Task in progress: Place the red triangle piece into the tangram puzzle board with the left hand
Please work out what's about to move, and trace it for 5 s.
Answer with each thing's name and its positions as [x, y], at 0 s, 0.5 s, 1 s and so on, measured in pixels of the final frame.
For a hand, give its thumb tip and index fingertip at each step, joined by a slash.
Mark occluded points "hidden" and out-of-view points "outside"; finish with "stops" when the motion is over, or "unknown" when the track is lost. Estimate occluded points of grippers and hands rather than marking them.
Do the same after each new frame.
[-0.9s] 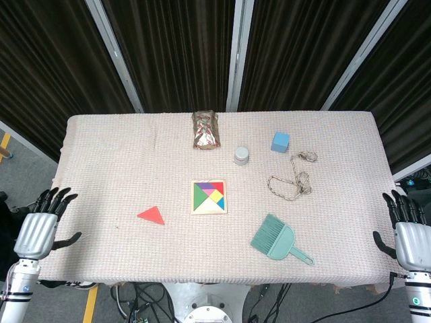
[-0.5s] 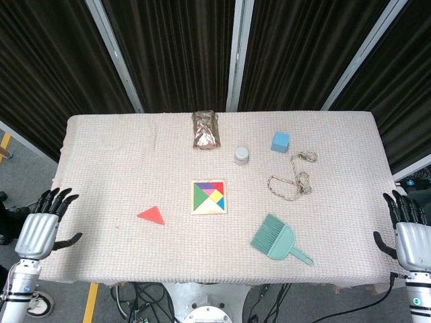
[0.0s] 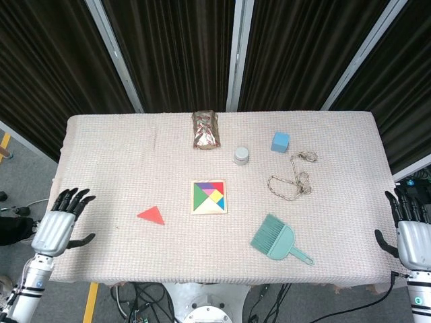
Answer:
red triangle piece: [152, 215] [152, 215] [152, 215] [152, 215] [152, 215] [152, 215] [154, 214] [162, 207] [176, 203] [192, 204] [204, 205]
left robot hand: [95, 235]/[96, 196] [129, 240]/[139, 205] [144, 234]/[156, 201] [150, 229]/[161, 199] [152, 223]/[161, 202] [152, 221]/[159, 205] [154, 220]/[160, 204] [161, 213]/[167, 197] [174, 208]/[179, 192] [191, 210]/[193, 194] [202, 211]/[205, 195]
right robot hand: [376, 230]/[386, 192] [383, 228]/[394, 188] [383, 228]/[393, 190] [384, 229]/[394, 190] [383, 229]/[393, 191] [383, 229]/[393, 191] [384, 229]/[394, 191] [382, 229]/[392, 190] [382, 228]/[392, 190] [386, 227]/[398, 185] [391, 226]/[404, 184]

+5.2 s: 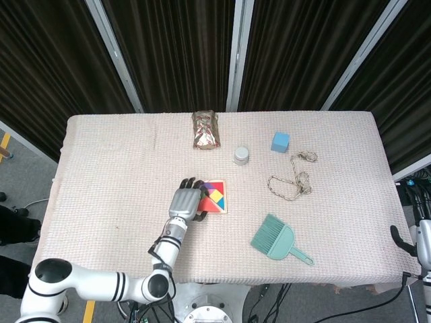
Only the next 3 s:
left robot hand: [205, 212]/[208, 196] [208, 213]/[211, 195] [206, 211]/[210, 189] [206, 211]/[209, 183] [206, 210]/[208, 179] [178, 205]/[181, 172] [139, 201]/[143, 166]
right robot hand: [393, 226]/[405, 184] [393, 226]/[407, 185] [393, 226]/[406, 185] [393, 226]/[407, 186] [394, 226]/[407, 186] [388, 227]/[401, 187] [379, 227]/[391, 188]

